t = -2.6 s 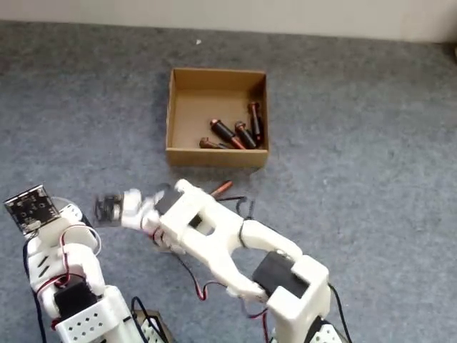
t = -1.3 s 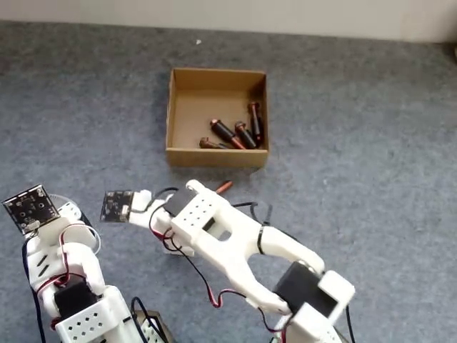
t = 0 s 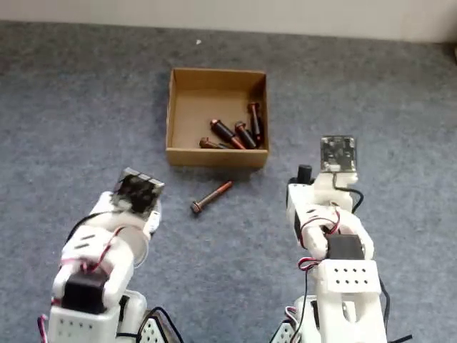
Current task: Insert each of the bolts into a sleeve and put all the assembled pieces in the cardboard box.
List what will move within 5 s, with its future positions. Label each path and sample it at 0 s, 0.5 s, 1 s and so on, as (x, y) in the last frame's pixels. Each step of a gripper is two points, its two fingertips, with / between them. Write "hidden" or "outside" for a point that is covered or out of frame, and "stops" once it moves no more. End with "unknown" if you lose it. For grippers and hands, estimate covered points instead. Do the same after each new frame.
copper bolt: (211, 197) (211, 197) (211, 197) (200, 198) (187, 199) (173, 199) (170, 203) (170, 207) (170, 211) stops
black sleeve: (304, 177) (309, 173) (314, 169) stops
left gripper: (131, 202)/(150, 207) (165, 198)/(179, 205) (198, 194)/(208, 203) (193, 194)/(202, 199) (179, 195)/(187, 195) (164, 196)/(172, 191) (156, 195)/(166, 193) (149, 194)/(163, 196) (141, 192)/(159, 199) (147, 188)/(156, 205) (166, 195)/(168, 215)
right gripper: (298, 184)/(311, 184) (302, 179)/(316, 180) (306, 175)/(321, 176) stops

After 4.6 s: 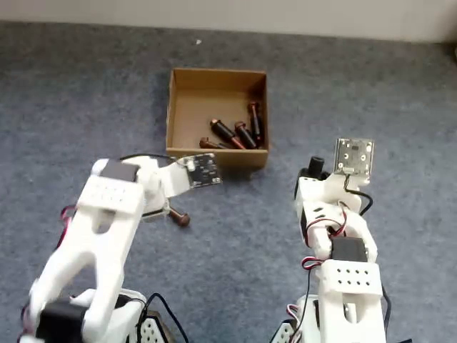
copper bolt: (170, 212) (170, 212) hidden hidden (167, 209) hidden hidden hidden (202, 149) (220, 156) (239, 163)
black sleeve: (315, 169) (315, 169) (315, 169) (315, 169) (315, 169) (315, 169) (304, 175) (277, 185) (250, 193) (248, 193) (245, 194)
left gripper: (149, 187)/(155, 207) (170, 197)/(171, 217) (172, 203)/(171, 220) (169, 204)/(168, 217) (167, 204)/(167, 214) (165, 192)/(167, 201) (160, 183)/(166, 190) (172, 167)/(183, 171) (195, 148)/(209, 151) (213, 152)/(228, 156) (231, 156)/(247, 161)
right gripper: (306, 174)/(322, 175) (306, 174)/(322, 175) (306, 174)/(322, 175) (306, 174)/(322, 175) (306, 174)/(322, 175) (306, 174)/(322, 175) (296, 179)/(311, 180) (268, 188)/(284, 186) (241, 196)/(257, 189) (239, 195)/(255, 188) (236, 194)/(252, 186)

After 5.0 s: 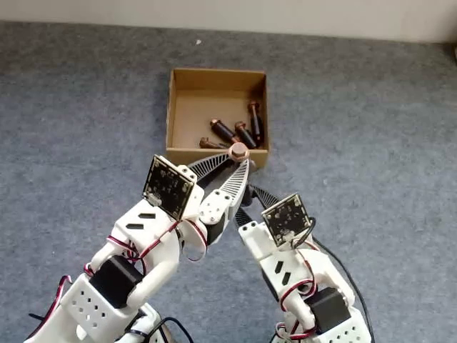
copper bolt: (239, 163) (242, 172) (244, 182) (246, 187) (245, 190) (245, 188) (240, 146) (238, 113) (244, 127) (248, 129) (248, 129)
black sleeve: (245, 194) (244, 191) (244, 188) (244, 186) (243, 189) (243, 187) (239, 144) (237, 112) (243, 124) stops
left gripper: (231, 156)/(247, 161) (228, 160)/(252, 170) (225, 165)/(257, 179) (200, 162)/(240, 177) (141, 172)/(173, 179) (123, 198)/(138, 200) (126, 207)/(136, 209) stops
right gripper: (236, 194)/(252, 186) (235, 191)/(252, 182) (234, 188)/(252, 178) (233, 187)/(252, 177) (233, 190)/(252, 181) (233, 188)/(252, 180) (229, 148)/(248, 142) (227, 116)/(246, 111) (240, 136)/(257, 130) (260, 159)/(273, 154) (275, 175)/(286, 170)

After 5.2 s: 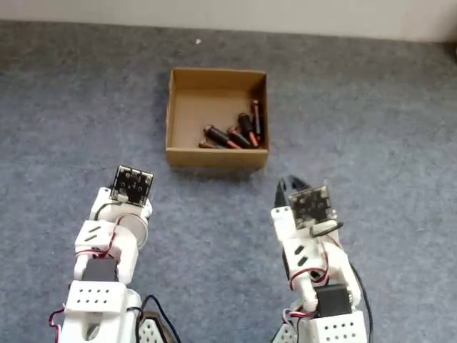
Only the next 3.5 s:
left gripper: (126, 207)/(136, 209) (126, 207)/(136, 209) (126, 221)/(135, 223) (116, 231)/(126, 232) (115, 239)/(125, 240) (112, 245)/(121, 245) (113, 249)/(122, 249) (113, 249)/(122, 249)
right gripper: (281, 181)/(291, 177) (277, 220)/(286, 217) (281, 247)/(290, 244) stops

